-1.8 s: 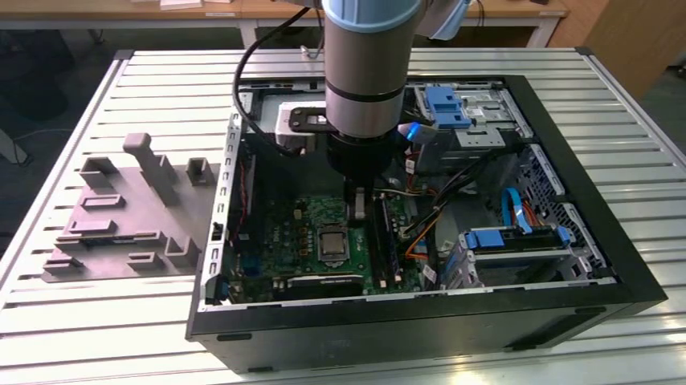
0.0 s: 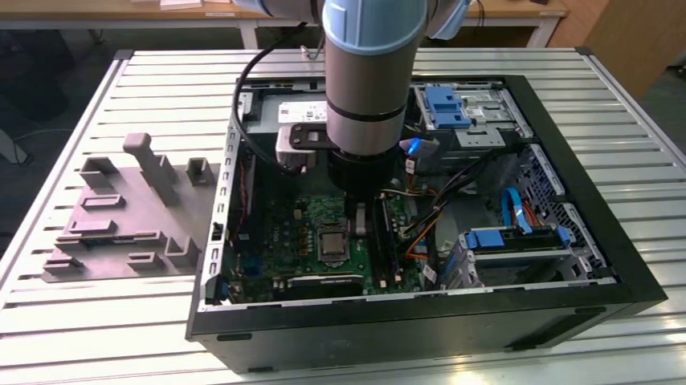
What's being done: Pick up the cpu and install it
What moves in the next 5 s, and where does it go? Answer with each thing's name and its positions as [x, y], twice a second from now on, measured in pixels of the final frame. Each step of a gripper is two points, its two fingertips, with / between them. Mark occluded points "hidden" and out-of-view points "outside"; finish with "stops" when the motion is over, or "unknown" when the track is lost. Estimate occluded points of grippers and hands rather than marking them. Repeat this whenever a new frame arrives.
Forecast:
small gray tool: [361, 220] [361, 223] [361, 227] [361, 232] [362, 236] [362, 238] stops
gripper: [361, 241]/[361, 241] [362, 243]/[362, 243] [362, 247]/[362, 247] [362, 250]/[362, 251] [362, 254]/[362, 254] [362, 256]/[362, 257] stops

